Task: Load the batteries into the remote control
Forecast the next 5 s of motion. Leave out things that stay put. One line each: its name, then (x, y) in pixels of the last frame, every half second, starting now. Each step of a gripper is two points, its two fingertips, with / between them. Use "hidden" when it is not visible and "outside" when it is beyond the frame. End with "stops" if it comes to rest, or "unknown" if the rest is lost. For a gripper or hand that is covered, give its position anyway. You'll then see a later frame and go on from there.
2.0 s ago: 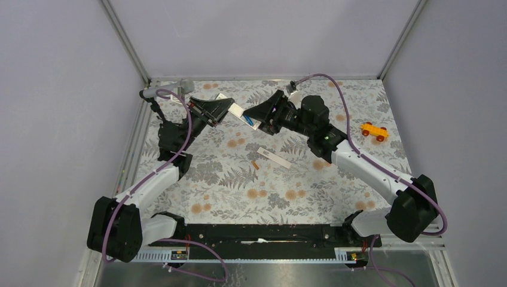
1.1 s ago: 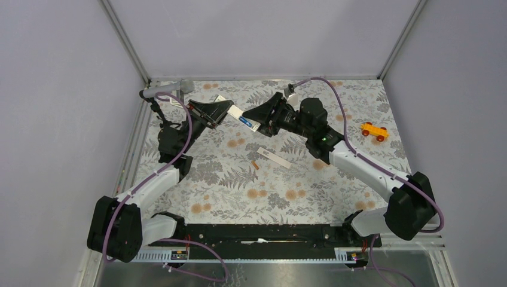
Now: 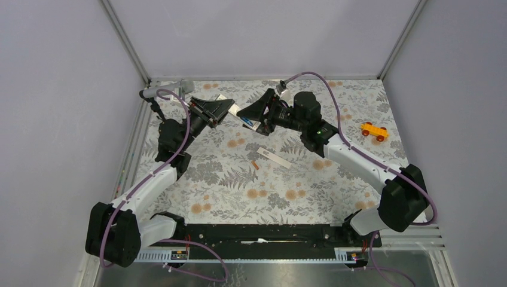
white remote control: (238, 113) (238, 113) (235, 111) (220, 123) (215, 136) (213, 137) (213, 138) (217, 140) (235, 143) (244, 142) (246, 141)
orange battery: (255, 165) (255, 165) (255, 165) (255, 165) (255, 165) (255, 165) (255, 165) (256, 161) (260, 140) (256, 151) (256, 151)
blue battery: (247, 121) (247, 122) (246, 121) (229, 133) (221, 146) (219, 148) (218, 149) (222, 150) (240, 154) (249, 152) (251, 151)
robot's left gripper: (233, 102)/(233, 99) (232, 101)/(232, 99) (229, 100)/(229, 98) (213, 111)/(215, 109) (210, 126)/(213, 125) (208, 127)/(211, 125) (207, 128)/(210, 127) (210, 130)/(213, 128) (233, 133)/(236, 131) (242, 132)/(244, 130) (245, 131)/(246, 129)
robot's right gripper: (237, 113)/(243, 123) (238, 117)/(241, 122) (237, 114)/(244, 125) (261, 127)/(268, 131) (250, 173)/(263, 168) (250, 166)/(259, 162) (255, 168)/(260, 166) (258, 165)/(258, 165) (259, 143)/(260, 143) (257, 155)/(258, 155) (257, 155)/(258, 154)

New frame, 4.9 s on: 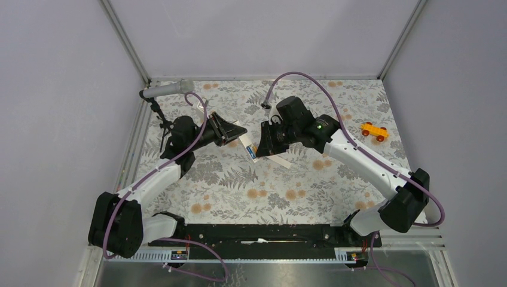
white remote control: (246, 141) (247, 141) (248, 141) (248, 137) (245, 130) (239, 121) stops
orange battery: (256, 151) (256, 150) (257, 152) (258, 149) (255, 138) (249, 125) stops
blue battery: (251, 151) (252, 151) (252, 151) (253, 148) (251, 137) (246, 127) stops
robot's left gripper: (245, 131)/(246, 129) (246, 131)/(247, 129) (246, 130)/(247, 128) (246, 128)/(247, 125) (243, 120)/(242, 117) (236, 112)/(234, 108) stops
robot's right gripper: (257, 155)/(258, 154) (257, 155)/(259, 155) (253, 152)/(260, 151) (249, 142)/(265, 142) (252, 133)/(268, 136) (249, 125)/(261, 132) (248, 119)/(257, 126) (246, 120)/(256, 128) (245, 120)/(253, 128) stops

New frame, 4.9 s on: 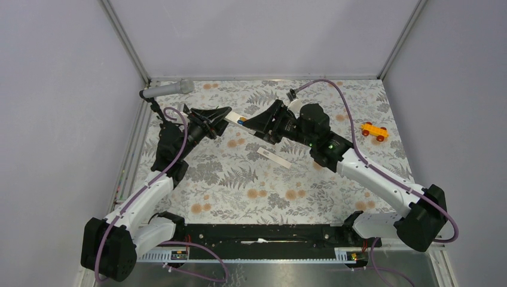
white remote control: (236, 119) (236, 120) (236, 123) (236, 124) (236, 125) (236, 127) (237, 132) (236, 137) (234, 139) (242, 155) (248, 171)
orange battery: (246, 123) (247, 126) (247, 132) (245, 134) (245, 134) (245, 136) (246, 141) (244, 146) hidden hidden hidden
blue battery: (244, 125) (245, 129) (244, 133) (243, 135) (242, 136) (242, 138) (242, 142) hidden hidden hidden hidden
robot's left gripper: (232, 112)/(230, 107) (232, 109)/(230, 105) (233, 113)/(233, 110) (233, 113)/(232, 110) (233, 113)/(233, 110) (234, 114)/(234, 111) (233, 121)/(234, 118) (231, 128)/(233, 125) (230, 129)/(232, 126) (200, 142)/(212, 129) (193, 151)/(208, 139)
robot's right gripper: (244, 123)/(250, 130) (242, 121)/(252, 131) (243, 125)/(251, 131) (246, 129)/(250, 133) (247, 133)/(249, 134) (247, 135)/(249, 136) (246, 131)/(259, 128) (228, 151)/(243, 138) (234, 149)/(240, 144) (248, 167)/(253, 161) (256, 183)/(259, 177)

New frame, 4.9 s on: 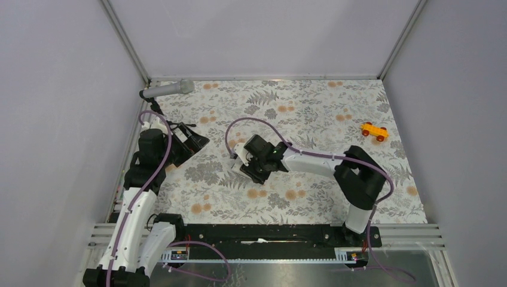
robot's left gripper: (192, 151)/(207, 139) (194, 151)/(210, 140) (194, 152)/(210, 141) (207, 151)/(223, 143) (210, 151)/(226, 142) (213, 150)/(228, 142) (225, 150)/(239, 140) (224, 148)/(239, 138) (226, 147)/(239, 136) (233, 148)/(245, 139) (234, 150)/(246, 142)
robot's right gripper: (255, 181)/(258, 175) (253, 184)/(257, 174) (248, 181)/(256, 167) (270, 159)/(281, 148) (278, 165)/(287, 155) (280, 163)/(284, 159) (278, 161)/(283, 156) (281, 168)/(289, 160) (283, 166)/(287, 163) (280, 167)/(285, 163) (278, 170)/(290, 163)

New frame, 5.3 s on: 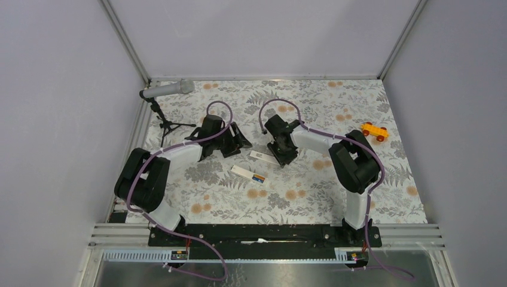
white battery cover: (266, 159) (265, 158) (265, 157) (265, 156) (265, 157) (267, 154) (264, 154) (261, 154) (259, 154) stops
robot's left gripper: (241, 151)/(251, 145) (245, 153)/(252, 147) (247, 152)/(254, 147) (244, 149)/(253, 144) (250, 153)/(255, 148) (255, 144)/(257, 140) (260, 148)/(261, 146) (256, 152)/(256, 152) (246, 148)/(246, 148) (246, 144)/(246, 144) (245, 144)/(245, 143)
robot's right gripper: (282, 166)/(287, 163) (282, 166)/(285, 163) (280, 166)/(284, 163) (280, 165)/(284, 163) (281, 167)/(285, 165) (283, 168)/(286, 166) (280, 166)/(283, 164) (275, 172)/(289, 164) (274, 153)/(291, 156) (268, 150)/(274, 154) (271, 151)/(271, 151)

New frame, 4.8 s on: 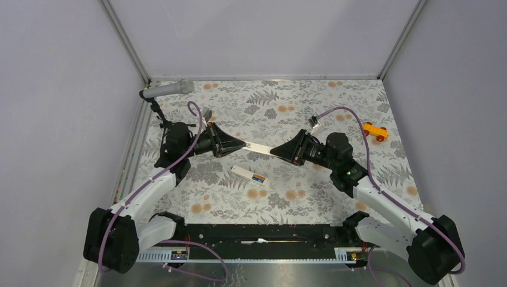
white battery cover: (260, 148) (257, 156) (256, 173) (254, 172) (252, 172) stops
robot's left gripper: (246, 144)/(246, 143) (237, 149)/(241, 138) (213, 166)/(227, 157) (214, 172)/(227, 163) (216, 171)/(227, 163) (217, 171)/(228, 163) (219, 171)/(230, 163) (220, 172)/(231, 164) (221, 167)/(231, 160) (227, 172)/(236, 167) (230, 172)/(237, 168)
robot's right gripper: (271, 151)/(272, 152) (273, 160)/(273, 160) (270, 177)/(270, 177) (263, 171)/(263, 171) (260, 172)/(260, 172) (259, 175)/(259, 175) (259, 173)/(259, 173) (259, 174)/(259, 174) stops

